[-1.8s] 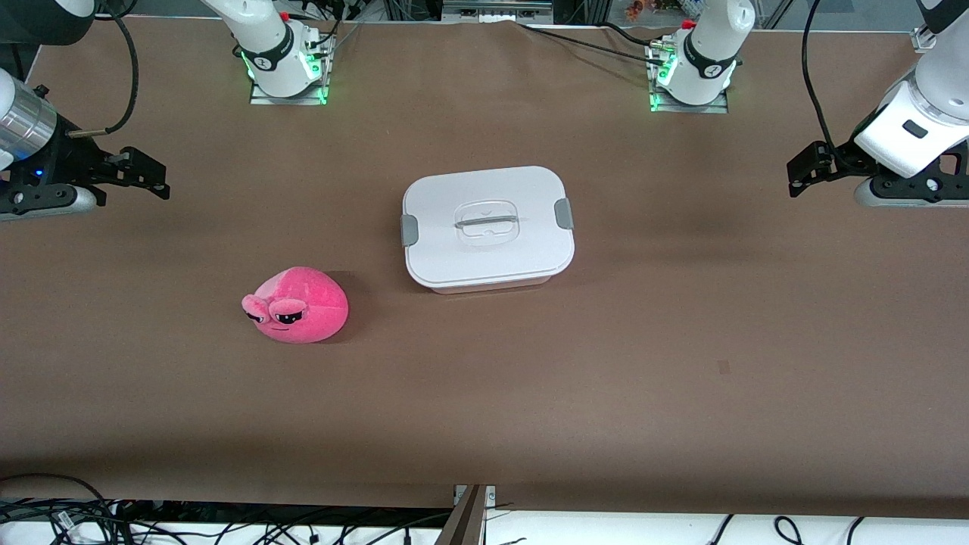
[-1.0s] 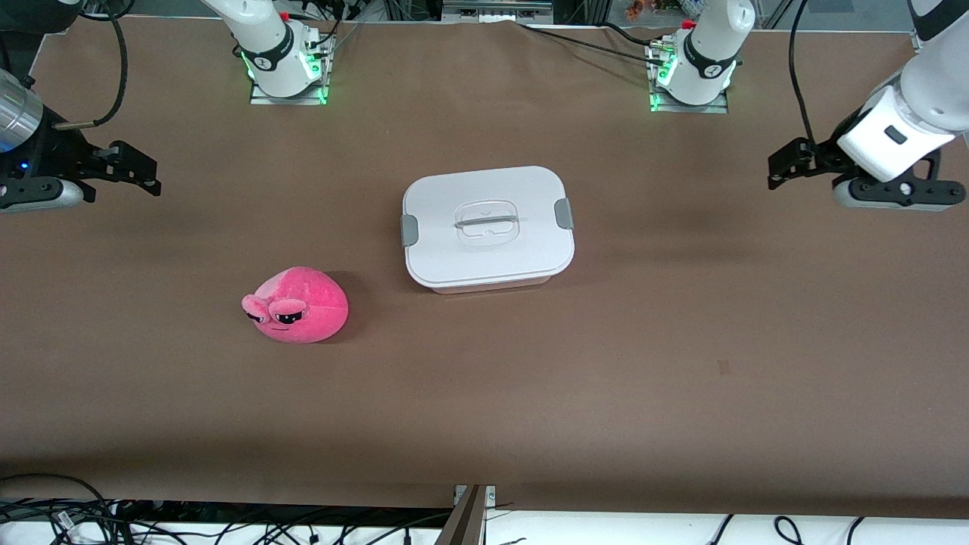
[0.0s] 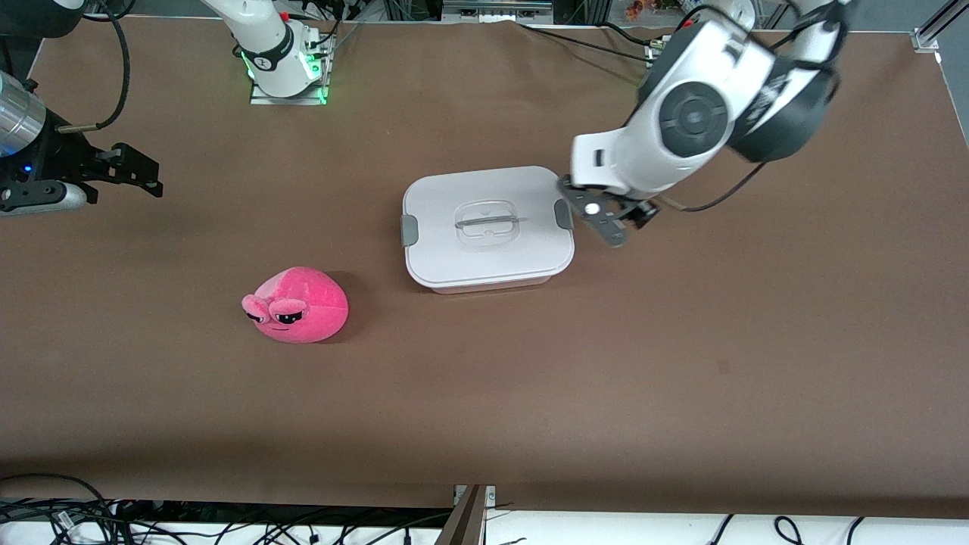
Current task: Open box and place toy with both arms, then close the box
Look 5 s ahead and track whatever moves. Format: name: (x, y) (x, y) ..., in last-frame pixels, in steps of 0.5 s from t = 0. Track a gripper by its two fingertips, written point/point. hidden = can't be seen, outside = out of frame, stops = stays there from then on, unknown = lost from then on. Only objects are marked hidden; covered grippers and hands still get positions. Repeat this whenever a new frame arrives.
white box lid with handle: (488, 224) (488, 224) (488, 224) (488, 223) (488, 221) (588, 226) (693, 231) (762, 239) (769, 247) stops
pink plush toy: (297, 304) (297, 304) (297, 304) (297, 304) (297, 304) (297, 304) (297, 304) (297, 305) (300, 309) (316, 299) (353, 264)
robot's left gripper: (584, 178)/(619, 215) (507, 197)/(520, 241) (490, 207)/(498, 243) (493, 220)/(494, 224) (493, 209)/(493, 212) (519, 174)/(520, 177) (674, 202)/(675, 206) (795, 235)/(797, 239) (785, 240)/(787, 244) stops
robot's right gripper: (98, 198)/(158, 192) (98, 198)/(158, 192) (98, 198)/(158, 192) (98, 198)/(158, 192) (102, 200)/(161, 195) (112, 201)/(169, 195) (214, 265)/(262, 257) (260, 299)/(302, 292) (277, 302)/(298, 299) (287, 302)/(294, 300) (332, 255)/(336, 251)

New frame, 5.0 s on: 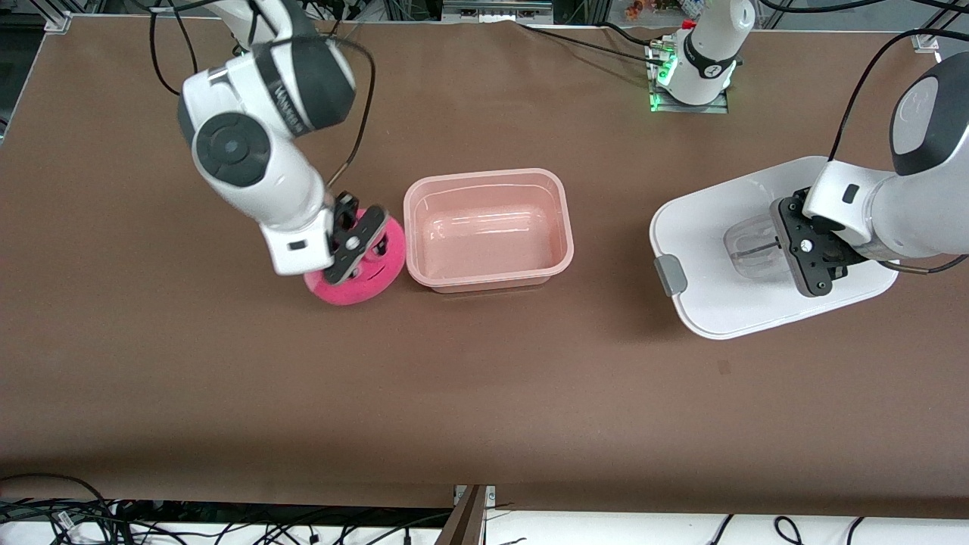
white box lid with handle: (769, 247) (769, 247) (769, 247) (769, 247) (769, 247) (769, 247) (770, 247) (714, 243) (605, 234) (530, 228) (491, 224)
pink plush toy: (356, 260) (406, 228) (447, 212) (462, 234) (470, 240) (483, 242) (497, 244) hidden hidden hidden hidden
robot's left gripper: (785, 240)/(786, 244) (785, 240)/(786, 244) (783, 240)/(784, 244) (784, 240)/(786, 244) (784, 240)/(785, 244) (783, 240)/(785, 244) (786, 240)/(788, 244) (778, 239)/(779, 243) (629, 217)/(630, 221) (515, 218)/(516, 222) (492, 216)/(493, 220)
robot's right gripper: (337, 250)/(341, 246) (416, 203)/(417, 198) (445, 197)/(444, 192) (462, 222)/(462, 218) (467, 248)/(464, 231) (498, 265)/(500, 229) (500, 257)/(509, 218) (370, 277)/(402, 232) (199, 272)/(252, 235) (137, 205)/(195, 184) (116, 198)/(177, 185)

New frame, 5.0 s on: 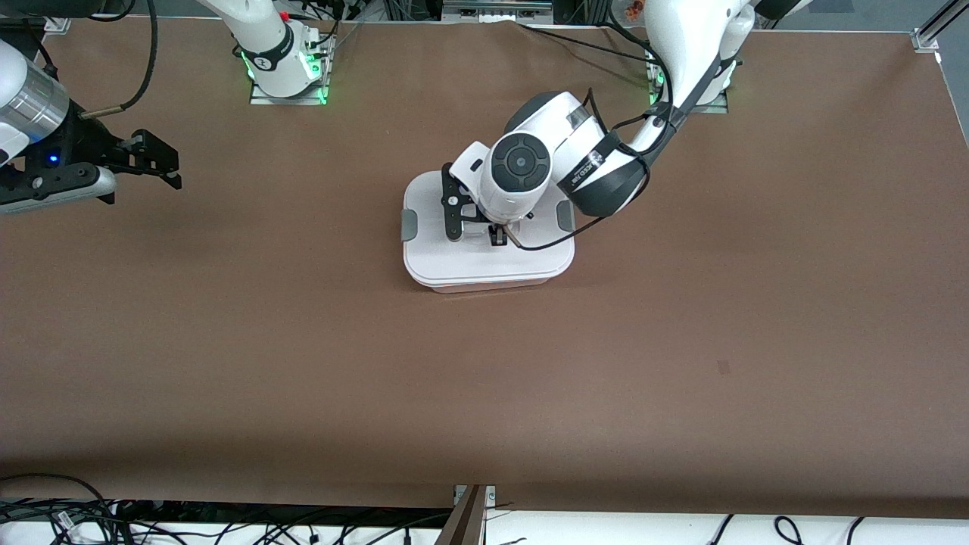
robot's left gripper: (492, 217)/(493, 220) (492, 217)/(493, 221) (493, 218)/(493, 221) (493, 219)/(494, 222) (493, 219)/(494, 222) (493, 220)/(494, 223) (493, 216)/(496, 227) (494, 185)/(512, 226) (575, 178)/(622, 206) (687, 201)/(750, 218) (783, 224)/(845, 228)
robot's right gripper: (115, 198)/(176, 185) (114, 198)/(176, 187) (97, 198)/(160, 189) (59, 195)/(125, 190) stops

